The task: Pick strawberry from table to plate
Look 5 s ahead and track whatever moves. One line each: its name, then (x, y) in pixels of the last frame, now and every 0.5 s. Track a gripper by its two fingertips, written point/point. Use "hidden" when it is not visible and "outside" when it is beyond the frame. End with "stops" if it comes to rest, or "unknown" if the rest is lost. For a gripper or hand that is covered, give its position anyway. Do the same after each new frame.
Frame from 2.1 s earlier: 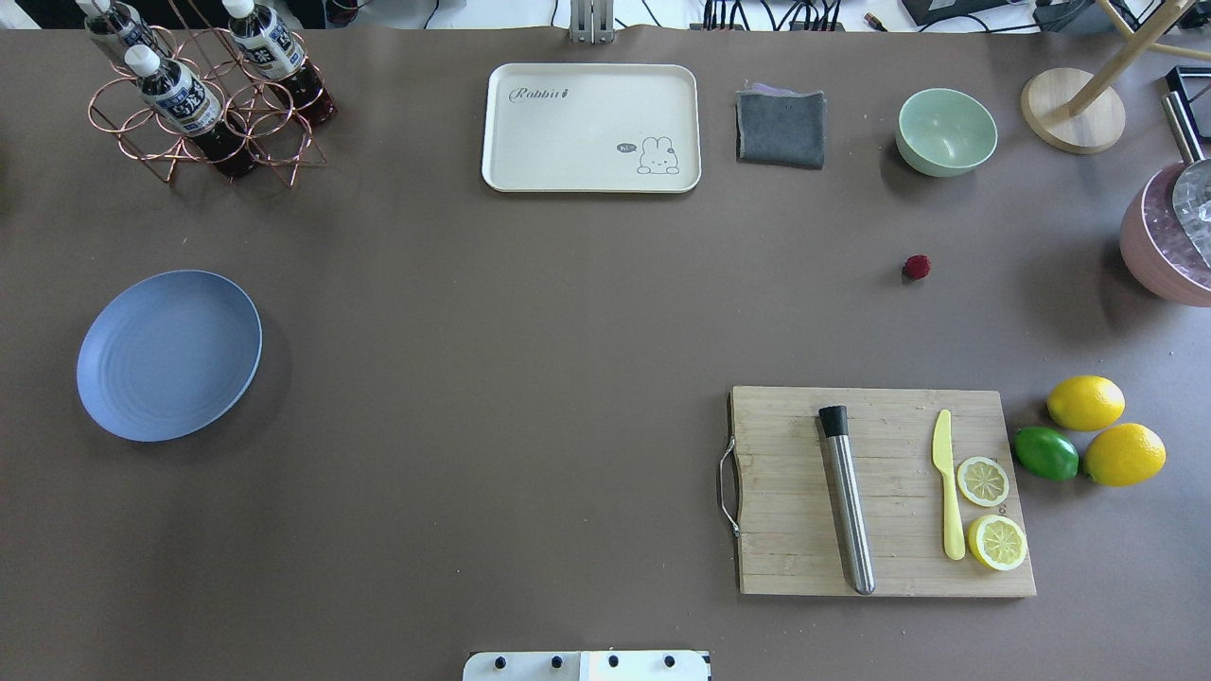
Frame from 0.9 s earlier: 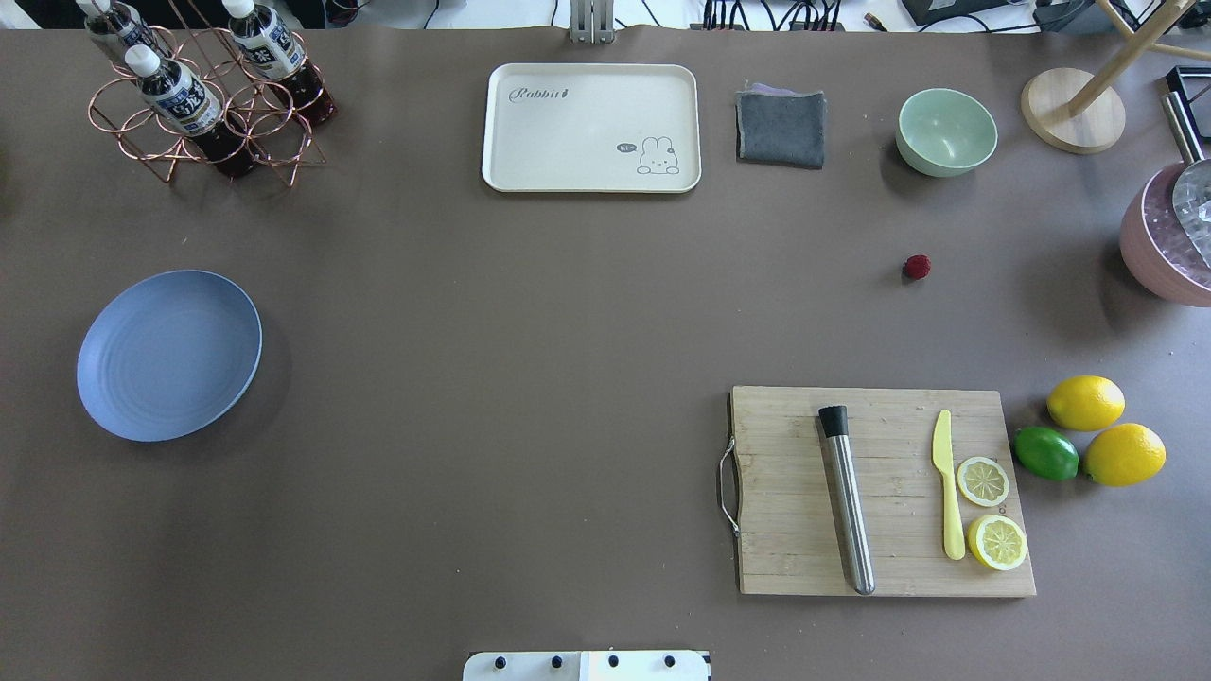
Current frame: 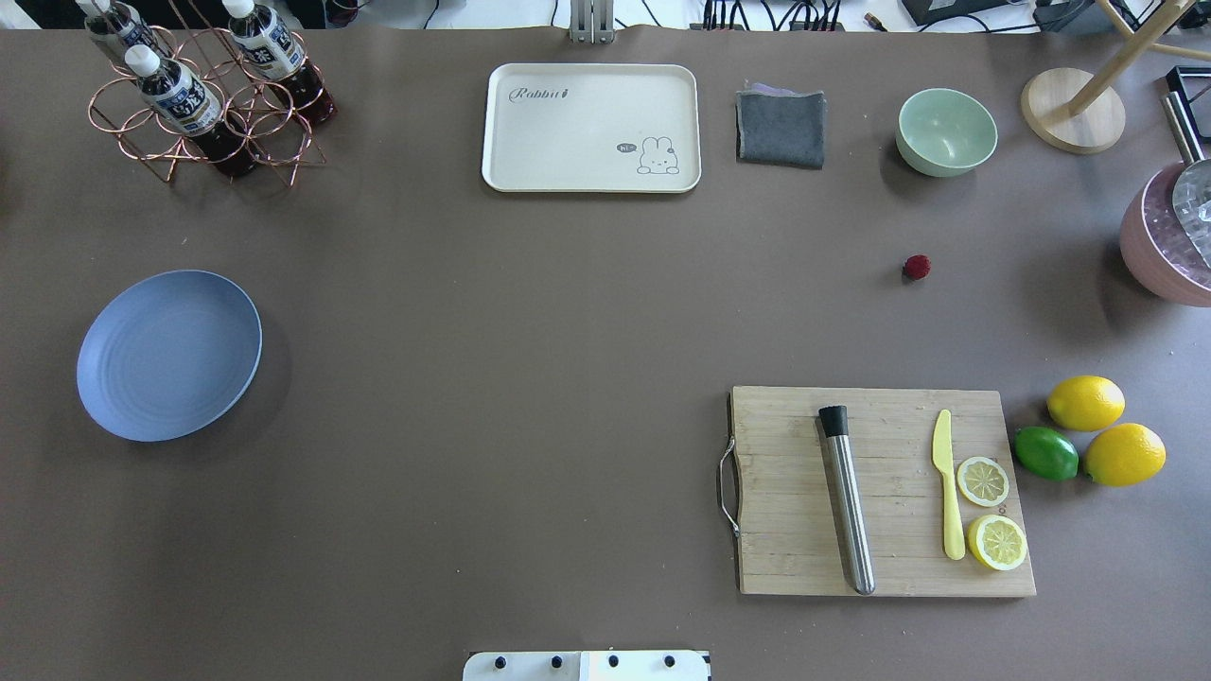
blue plate: (170, 356) (170, 356) (170, 356) (170, 356) (170, 356) (170, 356) (174, 358) (240, 331) (383, 274) (516, 278) (597, 296)
robot's left gripper: outside outside outside outside/(4, 270) (56, 324)/(105, 335) (80, 337)/(121, 348) (110, 347)/(124, 351) (161, 318)/(165, 318) (308, 255)/(312, 255) (460, 266)/(463, 265) (519, 288)/(523, 287)

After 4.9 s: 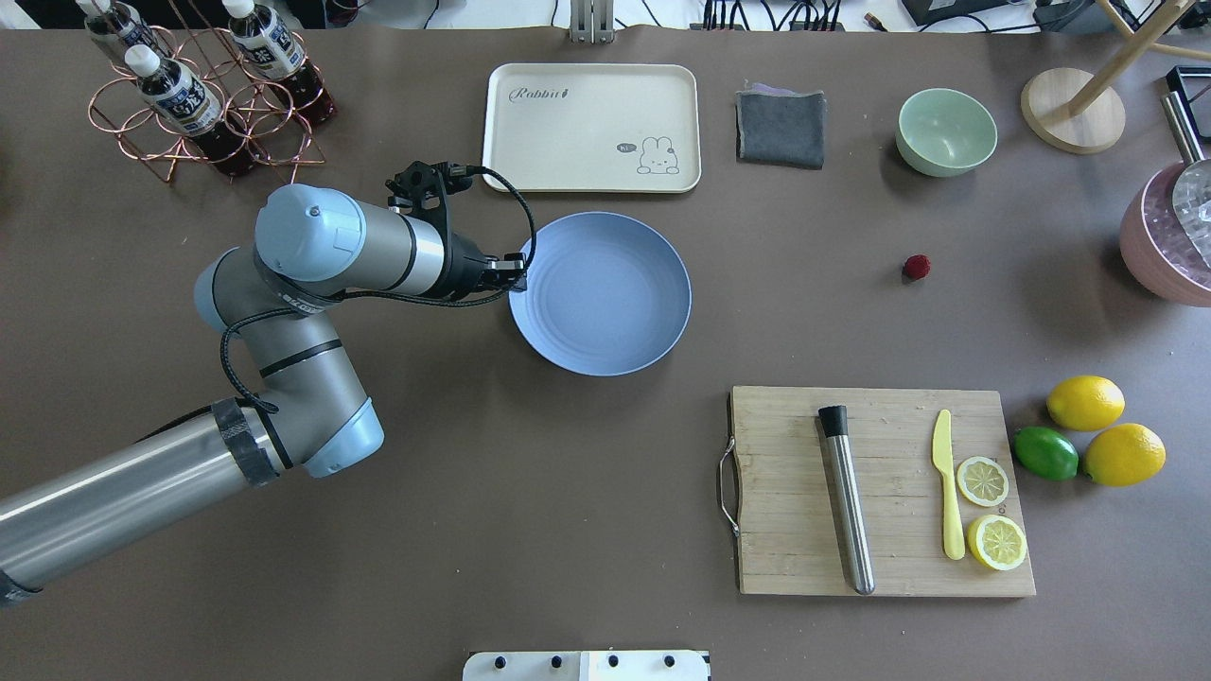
blue plate: (600, 293) (591, 305) (583, 316) stops
robot's left gripper: (514, 284)/(517, 284) (517, 292)/(521, 291) (503, 300)/(506, 300) (469, 292)/(499, 292) (289, 222)/(346, 227) (30, 155)/(87, 177) outside outside stops
robot's right gripper: outside outside outside (1209, 199)/outside (1096, 186)/(1180, 185) (999, 191)/(1081, 195) (922, 211)/(993, 218) (893, 240)/(958, 246) (887, 256)/(944, 261) (889, 262)/(935, 266) (891, 268)/(912, 271)

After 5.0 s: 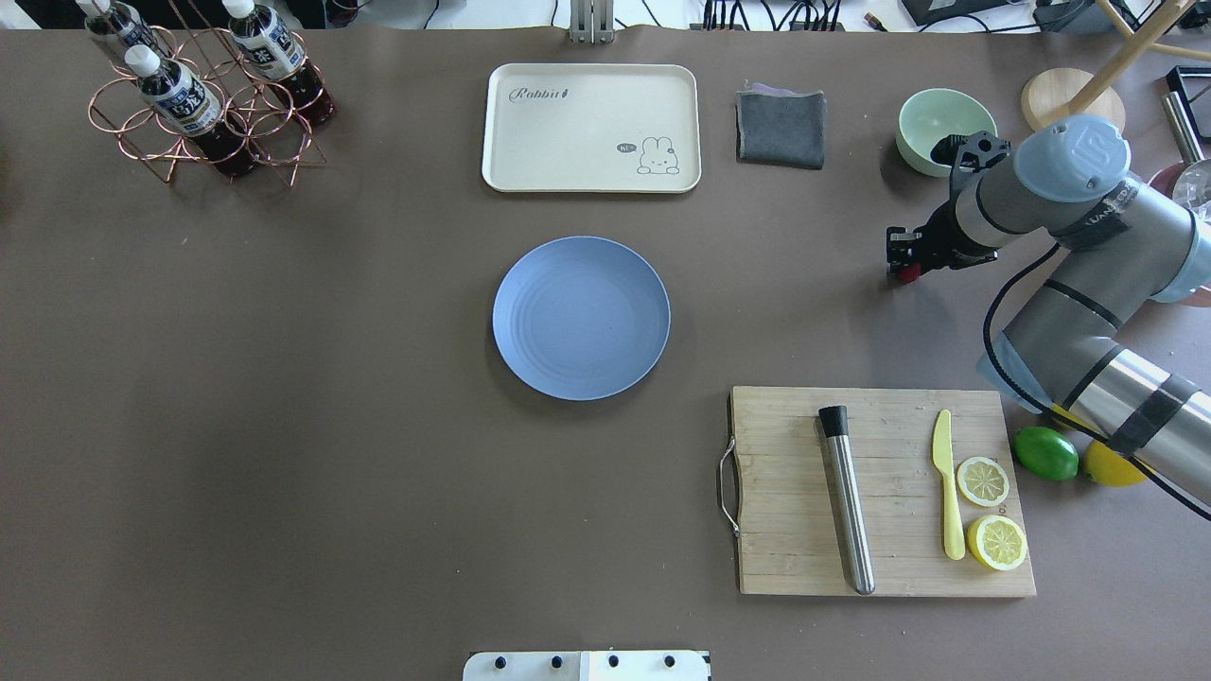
red strawberry: (910, 269) (864, 250) (774, 261) (678, 276) (581, 291) hidden hidden (571, 327) stops
robot's right gripper: (891, 268)/(912, 271) (850, 249)/(872, 252) (737, 225)/(759, 232) (628, 239)/(651, 248) (567, 279)/(590, 287) (562, 308)/(585, 315) (562, 319)/(585, 326) (537, 299)/(599, 315) (579, 224)/(652, 244) (822, 180)/(903, 181) (1066, 206)/(1149, 190)

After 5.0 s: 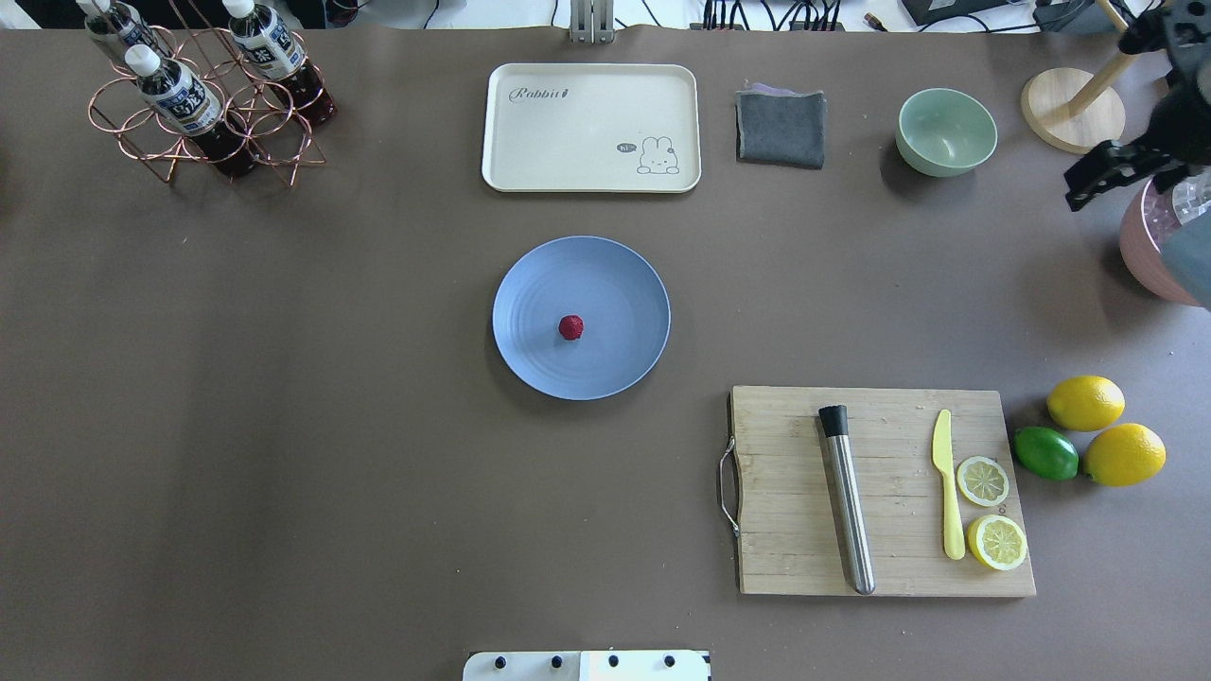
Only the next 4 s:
robot's right gripper: (1066, 206)/(1149, 190) outside outside outside outside outside outside outside outside

